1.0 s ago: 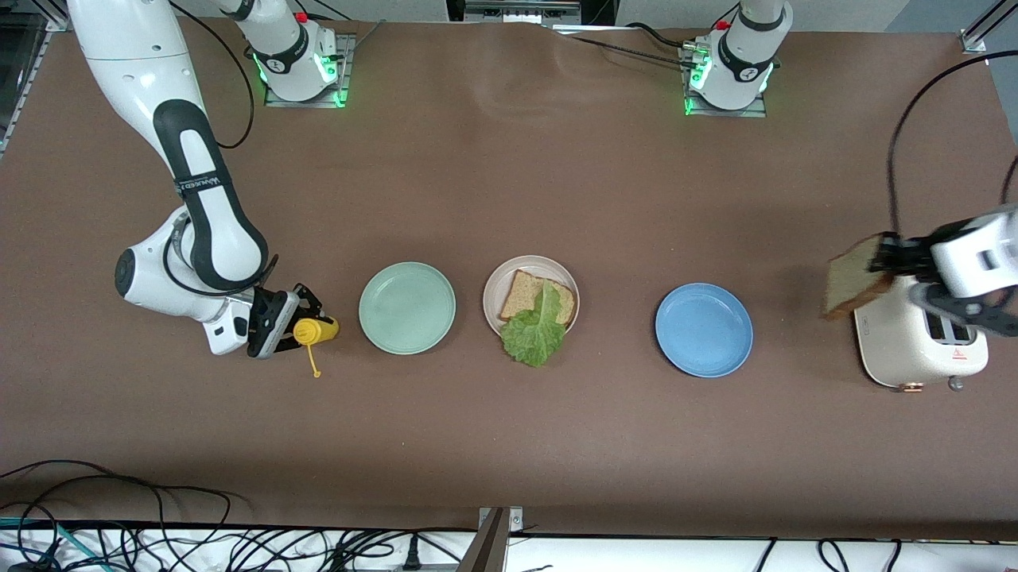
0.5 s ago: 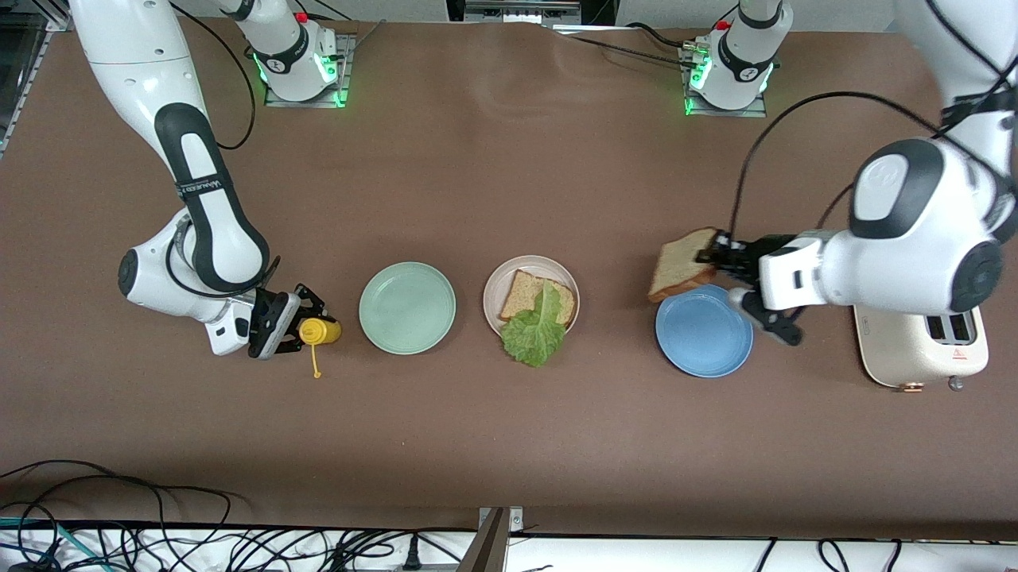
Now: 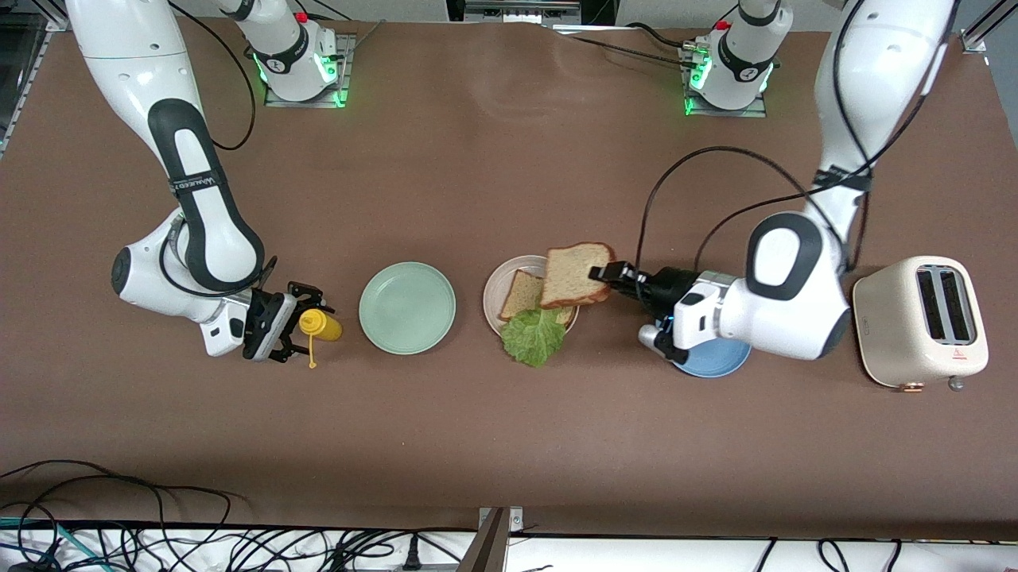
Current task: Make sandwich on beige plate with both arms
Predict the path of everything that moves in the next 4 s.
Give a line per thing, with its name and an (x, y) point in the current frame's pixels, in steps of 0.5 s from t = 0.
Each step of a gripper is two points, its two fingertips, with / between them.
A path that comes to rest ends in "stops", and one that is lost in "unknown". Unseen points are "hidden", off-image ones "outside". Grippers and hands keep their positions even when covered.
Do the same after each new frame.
slice of bread: (576, 275) (543, 286) (531, 292) stops
robot's left gripper: (591, 271)/(593, 273) (551, 287)/(552, 289) (545, 288)/(547, 292) (550, 287)/(559, 306) (585, 291)/(604, 316) (646, 281)/(680, 309) (762, 248)/(821, 269) (816, 181)/(882, 196) (834, 177)/(901, 189)
robot's right gripper: (309, 350)/(330, 312) (306, 341)/(325, 302) (293, 330)/(312, 292) (274, 315)/(297, 278) (241, 296)/(275, 270) (232, 263)/(282, 258) (155, 240)/(207, 245) (127, 228)/(183, 236) (91, 194)/(152, 202)

